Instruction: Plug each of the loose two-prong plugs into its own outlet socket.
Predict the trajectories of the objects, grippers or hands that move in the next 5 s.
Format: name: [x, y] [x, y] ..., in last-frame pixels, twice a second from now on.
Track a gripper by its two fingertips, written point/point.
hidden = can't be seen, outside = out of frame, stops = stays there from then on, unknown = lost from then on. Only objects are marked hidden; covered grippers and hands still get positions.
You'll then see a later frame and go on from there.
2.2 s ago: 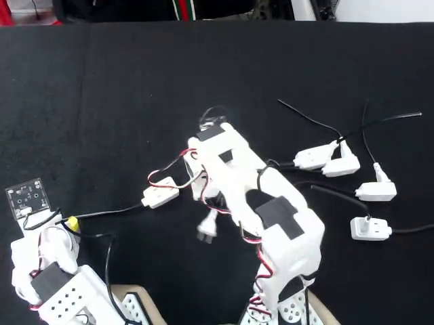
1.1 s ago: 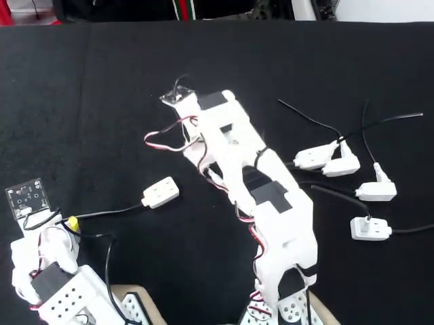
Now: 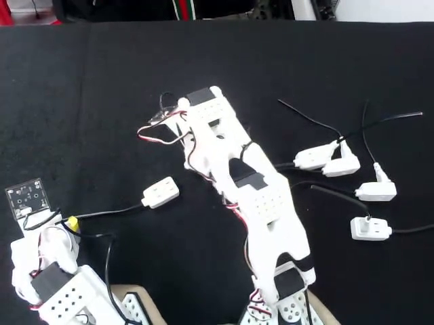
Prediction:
white two-prong plug with black cord: hidden hidden hidden hidden [217, 155] [204, 143] [173, 154] [154, 161] [156, 167] [165, 172] hidden
left gripper: [49, 228]/[57, 225] [49, 228]/[57, 225] [49, 228]/[57, 225] [49, 228]/[57, 225] [49, 228]/[58, 225] [51, 226]/[62, 223] [67, 213]/[86, 212] [107, 191]/[138, 195] [123, 179]/[158, 182] [122, 193]/[145, 197] [101, 215]/[112, 219]
right gripper: [219, 170]/[228, 158] [220, 171]/[228, 160] [226, 175]/[232, 168] [226, 171]/[232, 164] [213, 155]/[221, 149] [200, 140]/[208, 136] [165, 151]/[176, 145] [144, 159]/[158, 153] [150, 164]/[161, 159] [157, 169]/[167, 165] [167, 178]/[176, 172]

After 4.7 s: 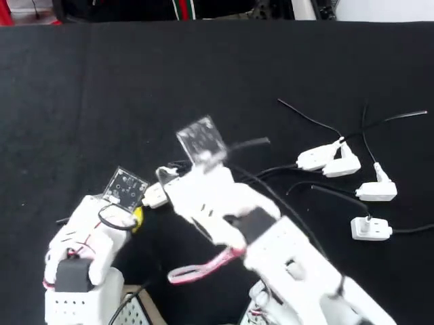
white two-prong plug with black cord: [169, 172] hidden hidden hidden hidden hidden hidden hidden [190, 165] stops
left gripper: [124, 203]/[138, 210] [85, 223]/[94, 225] stops
right gripper: [159, 170]/[170, 165] [172, 183]/[180, 177] [172, 184]/[179, 178] [172, 184]/[180, 178] [171, 186]/[180, 180] [173, 185]/[181, 179] [176, 182]/[185, 178] [181, 178]/[190, 173] [187, 173]/[197, 165] [196, 169]/[207, 164] [204, 168]/[217, 165]

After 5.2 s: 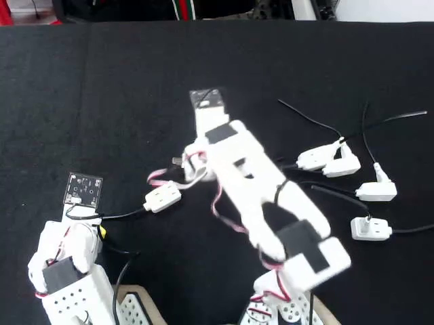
white socket with inserted plug: [318, 156] [318, 156] [318, 156] [318, 156] [318, 156] [322, 155] [327, 152] stops
right gripper: [205, 169]/[218, 166] [218, 159]/[231, 157] [226, 157]/[239, 155] [229, 167]/[241, 164] [231, 176]/[242, 173] [242, 167]/[252, 164] [254, 152]/[263, 150] [230, 156]/[239, 155] [206, 160]/[214, 160] [201, 162]/[210, 162] [197, 160]/[206, 160]

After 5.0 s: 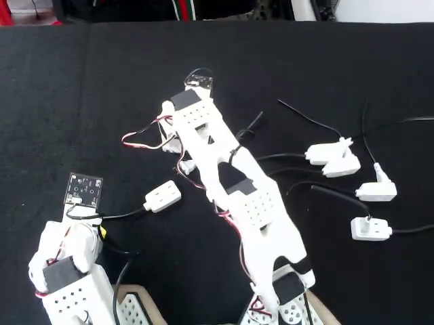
white two-prong plug with black cord: [189, 167] [188, 166] [210, 177] [229, 187] [232, 191] [235, 192] [235, 193] [231, 195] [220, 190] [204, 159] [175, 149]
left gripper: [85, 223]/[94, 225] [85, 223]/[94, 225] [85, 223]/[94, 225] [85, 223]/[94, 225] [85, 223]/[94, 225] [85, 223]/[94, 225] [85, 223]/[94, 225] [85, 223]/[94, 225] [85, 223]/[94, 225] [85, 223]/[94, 225] [104, 200]/[123, 204]
right gripper: [197, 160]/[206, 160] [193, 162]/[201, 161] [213, 172]/[220, 168] [230, 181]/[236, 174] [233, 183]/[239, 176] [236, 187]/[243, 177] [234, 190]/[243, 180] [227, 192]/[236, 183] [215, 187]/[223, 180] [199, 156]/[207, 152] [169, 147]/[180, 142]

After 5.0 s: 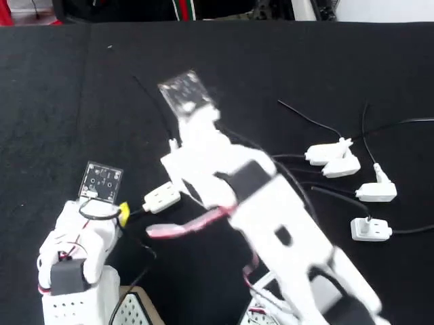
white two-prong plug with black cord: [175, 149] [177, 159] [180, 165] [180, 167] [179, 170] [179, 177] [177, 181] [173, 181] [173, 181] [174, 179] hidden
white outlet socket with black cord: [162, 198] [162, 198] [162, 198] [162, 198] [162, 198] [162, 198] [162, 198] [162, 198] [162, 198] [162, 198] [173, 191]
left gripper: [104, 200]/[123, 204] [143, 176]/[167, 191] [156, 163]/[184, 180] [148, 160]/[178, 171] [139, 161]/[171, 169] [108, 196]/[125, 200] [74, 213]/[87, 213] [69, 219]/[81, 218] stops
right gripper: [169, 147]/[180, 142] [166, 157]/[183, 151] [167, 162]/[186, 157] [167, 163]/[181, 159] [167, 166]/[178, 161] [167, 176]/[179, 171] [167, 181]/[179, 176] [165, 182]/[177, 176] [166, 183]/[177, 176] [167, 183]/[178, 177] [180, 180]/[191, 174]

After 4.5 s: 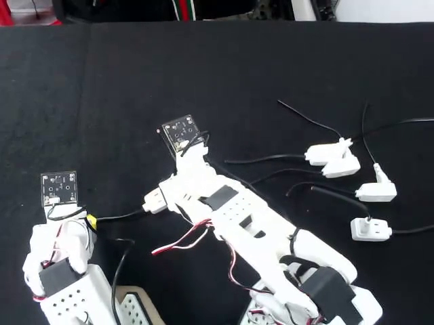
white two-prong plug with black cord: [174, 179] hidden hidden hidden hidden hidden hidden [325, 165] stops
white outlet socket with black cord: [162, 198] [173, 191] [184, 185] [228, 168] [298, 167] [311, 169] stops
white socket with inserted plug: [327, 152] [327, 152] [327, 152] [349, 150] [365, 147] stops
white socket with inserted plug: [342, 164] [342, 164] [342, 164] [360, 164] [378, 164] stops
white socket with inserted plug: [378, 189] [378, 189] [378, 189] [381, 190] [388, 191] stops
left gripper: [70, 219]/[81, 219] [70, 219]/[81, 219] [70, 219]/[81, 219] [70, 219]/[82, 219] [71, 219]/[82, 219] [84, 217]/[96, 218] [84, 214]/[94, 215] [82, 212]/[90, 213] [90, 212]/[98, 212] [94, 211]/[102, 211] [94, 211]/[102, 211]
right gripper: [167, 183]/[178, 177] [180, 180]/[191, 174] [193, 177]/[203, 172] [241, 166]/[251, 161] [307, 165]/[317, 161] [316, 162]/[332, 159] [310, 177]/[323, 175] [304, 195]/[313, 194] [300, 207]/[309, 205] [297, 214]/[306, 211] [297, 214]/[306, 211]

